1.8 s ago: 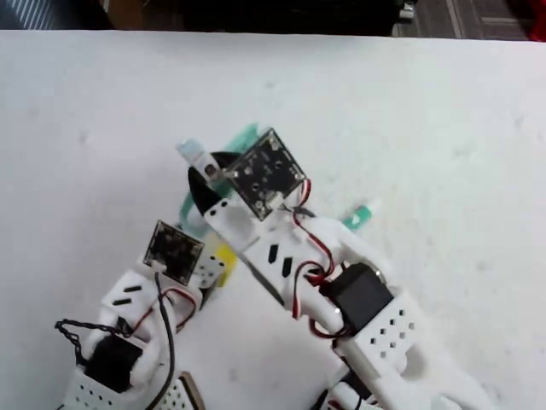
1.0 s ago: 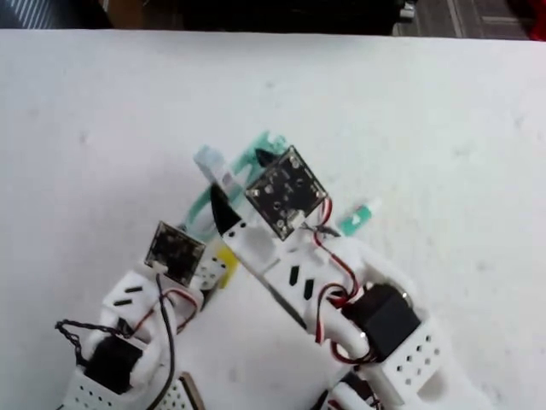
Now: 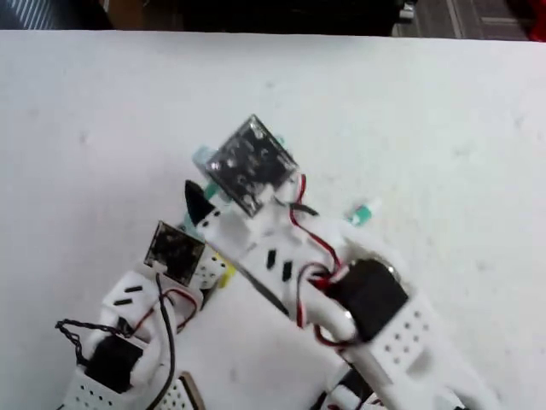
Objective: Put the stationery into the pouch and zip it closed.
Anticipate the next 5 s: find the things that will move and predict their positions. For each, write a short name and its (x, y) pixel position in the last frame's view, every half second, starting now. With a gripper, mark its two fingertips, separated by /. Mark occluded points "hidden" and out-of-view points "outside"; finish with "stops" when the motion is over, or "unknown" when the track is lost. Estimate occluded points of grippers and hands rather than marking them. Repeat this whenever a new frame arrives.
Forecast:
translucent teal zipper pouch: (232, 202) (231, 204) (230, 206) (228, 204) (224, 202) stops
small case with light blue cap: (217, 172) (220, 177) (224, 183) (226, 186) (224, 183) hidden hidden hidden hidden hidden hidden
left gripper: (221, 219)/(241, 234) (213, 214)/(237, 231) (207, 210)/(234, 229) (206, 210)/(233, 228) (204, 209)/(233, 226) (201, 208)/(238, 220) stops
right gripper: (187, 179)/(230, 147) (192, 176)/(231, 151) (199, 177)/(234, 156) (201, 177)/(236, 154) (209, 166)/(248, 141) (275, 155)/(328, 123) (360, 168)/(411, 160) (357, 194)/(400, 189) (350, 200)/(387, 202) (351, 208)/(383, 218) (353, 205)/(380, 223)

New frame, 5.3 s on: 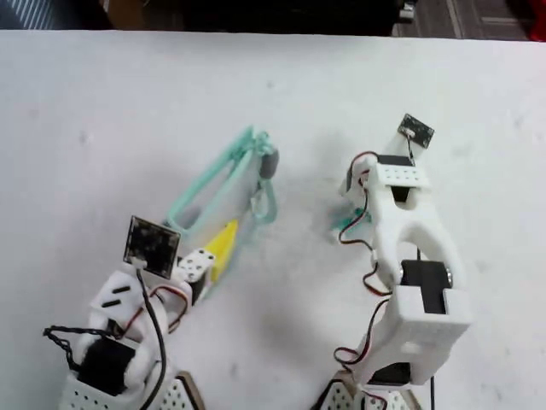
green and white glue stick: (356, 220) (354, 219) (354, 219) (354, 219) (354, 219) (363, 199) (377, 167) (385, 149) (347, 132) (308, 139) (268, 147)
right gripper: (354, 206)/(378, 224) (356, 205)/(372, 217) (356, 205)/(372, 217) (356, 205)/(372, 217) (356, 205)/(372, 217) (364, 184)/(381, 197) (378, 149)/(397, 164) (383, 126)/(404, 137) (334, 99)/(363, 94) (286, 113)/(317, 100) (237, 127)/(272, 106)

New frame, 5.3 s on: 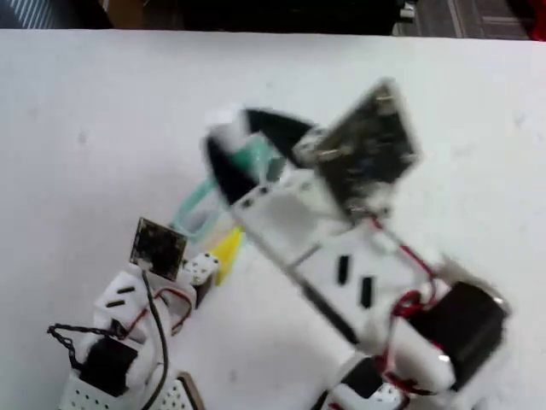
translucent teal zipper pouch: (225, 202) (223, 201) (221, 199) (220, 198) (220, 197) (219, 197) (225, 202) (224, 201) (218, 195) stops
green and white glue stick: (245, 151) (225, 149) (205, 148) hidden hidden hidden hidden hidden hidden hidden hidden
left gripper: (208, 211)/(241, 225) (205, 210)/(240, 224) (202, 209)/(238, 223) (200, 207)/(236, 221) (198, 206)/(234, 219) (197, 204)/(232, 217) (203, 209)/(236, 224) (203, 209)/(234, 226) (201, 208)/(233, 222) (202, 208)/(236, 222) (203, 209)/(238, 221)
right gripper: (207, 136)/(244, 109) (193, 135)/(225, 113) (178, 134)/(206, 116) (181, 139)/(211, 117) (196, 147)/(234, 118) (211, 156)/(257, 119) (201, 160)/(244, 140) (194, 175)/(236, 173) (183, 180)/(223, 163) (191, 173)/(223, 161) (200, 167)/(222, 158)

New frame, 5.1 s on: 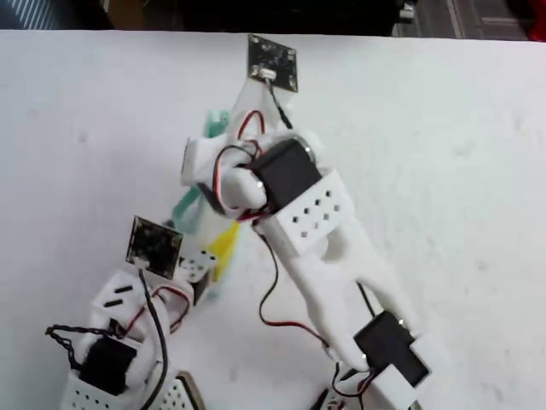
translucent teal zipper pouch: (214, 196) (231, 199) (264, 197) (273, 206) (266, 252) (262, 255) (257, 236) (255, 208) (258, 195) (252, 193) (251, 215)
left gripper: (203, 209)/(239, 221) (180, 218)/(226, 234) (136, 208)/(181, 219) (93, 185)/(131, 175) (93, 182)/(131, 172) (172, 202)/(205, 207) (226, 224)/(253, 246) (199, 224)/(227, 246) (162, 203)/(198, 208) (143, 186)/(179, 185) (159, 194)/(194, 206)
right gripper: (201, 166)/(222, 157) (228, 160)/(242, 152) (272, 150)/(283, 141) (279, 172)/(285, 160) (265, 248)/(266, 233) (261, 266)/(262, 252) (258, 252)/(259, 239) (254, 216)/(256, 202) (251, 195)/(255, 181) (248, 193)/(252, 180) (245, 214)/(249, 200)

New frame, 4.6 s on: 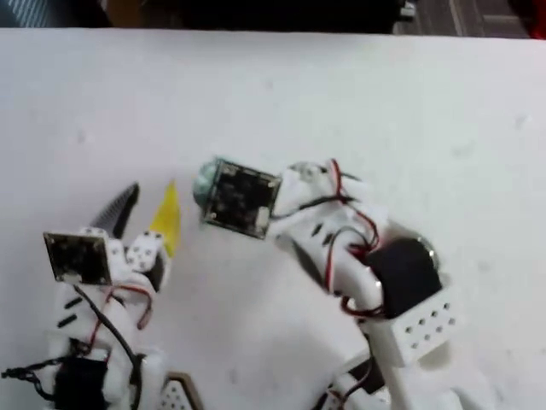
translucent teal zipper pouch: (251, 192) (251, 223) (252, 253) (246, 264) (242, 247) (233, 224) (220, 222) (217, 215) stops
left gripper: (137, 182)/(174, 179) (167, 199)/(201, 216) (196, 216)/(228, 254) (212, 225)/(239, 266) (221, 234)/(242, 271) (221, 232)/(236, 253) (215, 215)/(229, 220) (211, 205)/(226, 205) stops
right gripper: (247, 193)/(252, 179) (245, 222)/(248, 208) (242, 251)/(244, 236) (236, 260)/(238, 245) (232, 250)/(240, 222) (232, 227)/(254, 171) (247, 204)/(273, 156) (268, 197)/(285, 180) (276, 207)/(284, 197) (271, 212)/(282, 198) (262, 223)/(279, 198)

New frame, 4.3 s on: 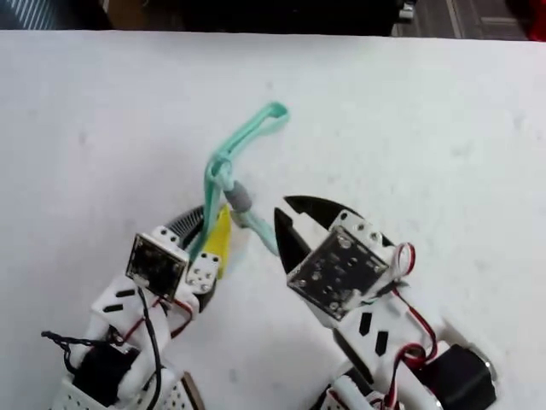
translucent teal zipper pouch: (218, 215) (218, 215) (218, 214) (218, 214) (218, 214) (218, 214) (218, 214) (218, 214) (218, 214) (217, 222) (208, 231)
left gripper: (212, 204)/(227, 204) (212, 203)/(227, 203) (213, 202)/(228, 202) (213, 202)/(228, 202) (213, 202)/(228, 202) (213, 202)/(227, 202) (213, 202)/(226, 202) (213, 202)/(226, 202) (213, 202)/(226, 202) (215, 203)/(232, 214) (206, 211)/(229, 224)
right gripper: (275, 207)/(283, 197) (266, 218)/(280, 198) (257, 229)/(277, 199) (246, 231)/(271, 194) (226, 202)/(250, 168) (222, 198)/(246, 166) (219, 196)/(243, 166) (219, 195)/(238, 173) (220, 194)/(234, 178) (225, 204)/(239, 187) (232, 213)/(244, 194)

